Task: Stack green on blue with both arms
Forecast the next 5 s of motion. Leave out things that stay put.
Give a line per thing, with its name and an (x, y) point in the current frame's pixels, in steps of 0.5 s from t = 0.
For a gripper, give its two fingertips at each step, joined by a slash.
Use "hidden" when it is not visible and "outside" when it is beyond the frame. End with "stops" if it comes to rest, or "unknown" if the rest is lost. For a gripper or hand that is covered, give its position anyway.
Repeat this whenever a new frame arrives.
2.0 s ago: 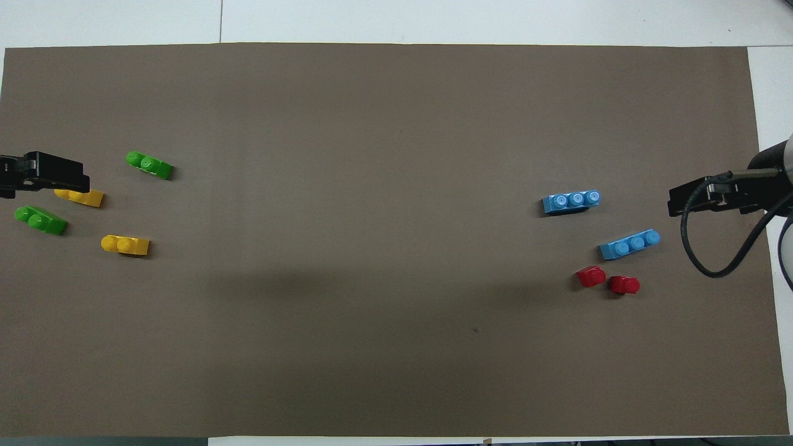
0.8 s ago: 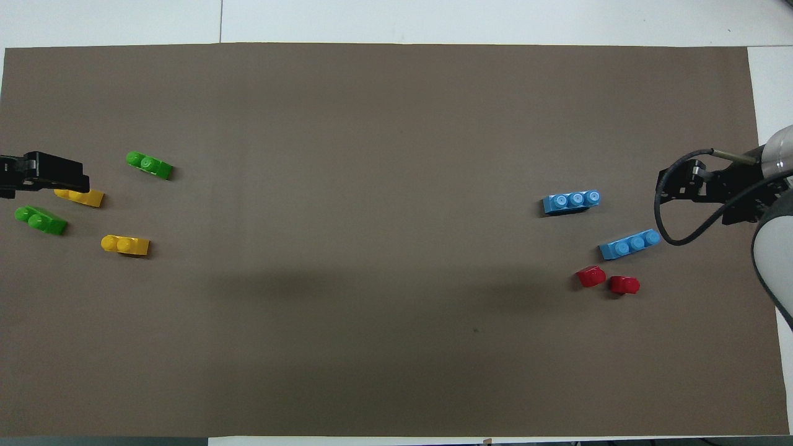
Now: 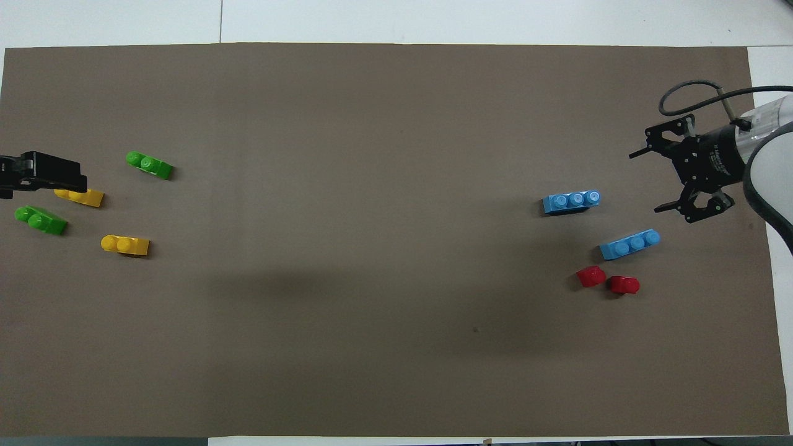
green brick: (150, 165) (150, 165) (150, 165) (150, 165) (150, 165) (150, 165) (150, 165) (150, 165) (149, 165) (149, 159) (179, 156)
long blue brick: (571, 202) (571, 202) (571, 202) (571, 202) (571, 202) (571, 202) (573, 209) (559, 182) (477, 183) (412, 197) (383, 213)
robot's left gripper: (78, 183)/(7, 190) (75, 180)/(4, 187) (81, 169)/(17, 191) (93, 142)/(56, 187) (119, 133)/(93, 176) (131, 132)/(111, 174) (136, 131)/(119, 172) (143, 139)/(128, 180) (143, 149)/(135, 171) (144, 147)/(138, 161) (162, 139)/(156, 156)
robot's right gripper: (659, 206)/(635, 157) (618, 203)/(601, 157) (610, 209)/(595, 165) (604, 217)/(590, 175) (599, 225)/(587, 183) (594, 225)/(585, 189) (589, 214)/(585, 198) (579, 184)/(575, 168) (494, 190)/(491, 172) (431, 203)/(428, 185) (401, 222)/(400, 205)

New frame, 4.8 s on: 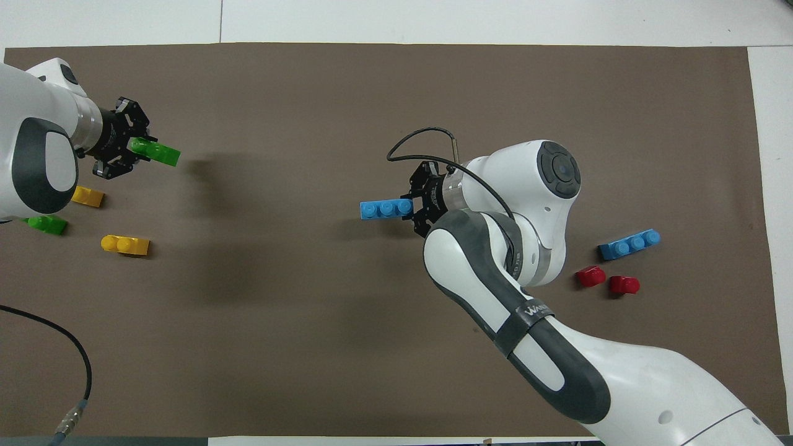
green brick: (154, 151) (231, 166) (301, 191) (328, 212) (349, 229) hidden hidden hidden hidden (380, 228) (380, 228)
long blue brick: (387, 209) (375, 221) (369, 228) (371, 232) (372, 234) (373, 234) (373, 234) (373, 234) (375, 234) (389, 232) (389, 232)
robot's left gripper: (150, 139)/(144, 155) (210, 147)/(206, 165) (293, 179)/(290, 198) (330, 207)/(329, 225) (339, 218)/(339, 235) (349, 221)/(349, 238) (348, 219)/(348, 236) (353, 223)/(353, 240) (352, 223)/(353, 240) (321, 188)/(322, 235) (227, 138)/(214, 187)
robot's right gripper: (406, 216)/(404, 199) (393, 230)/(392, 214) (388, 236)/(387, 220) (390, 242)/(389, 226) (390, 242)/(390, 226) (390, 242)/(390, 226) (390, 241)/(390, 226) (390, 242)/(390, 226) (390, 241)/(390, 225) (412, 237)/(414, 198) (477, 208)/(475, 162)

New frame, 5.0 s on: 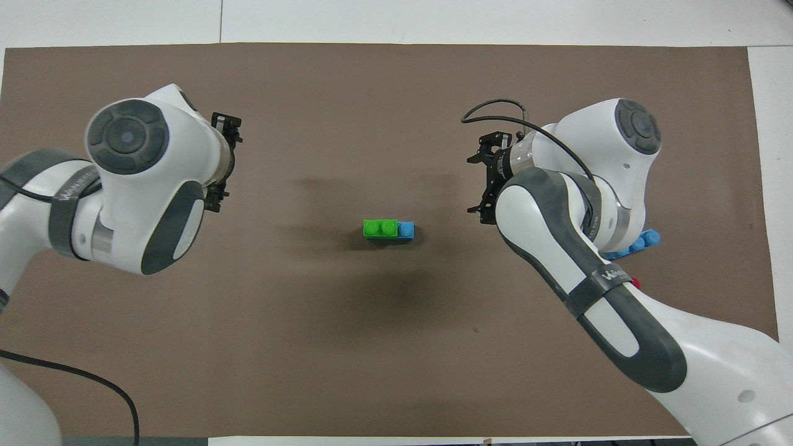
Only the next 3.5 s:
robot's left gripper: (232, 139)/(220, 189) (162, 124)/(124, 162) (120, 134)/(62, 151) (110, 158)/(45, 167) (106, 176)/(38, 180) (104, 176)/(34, 179) (112, 176)/(43, 179) (111, 175)/(42, 179)
robot's right gripper: (473, 208)/(472, 162) (584, 214)/(551, 172) (703, 226)/(642, 215) (726, 219)/(661, 215) stops

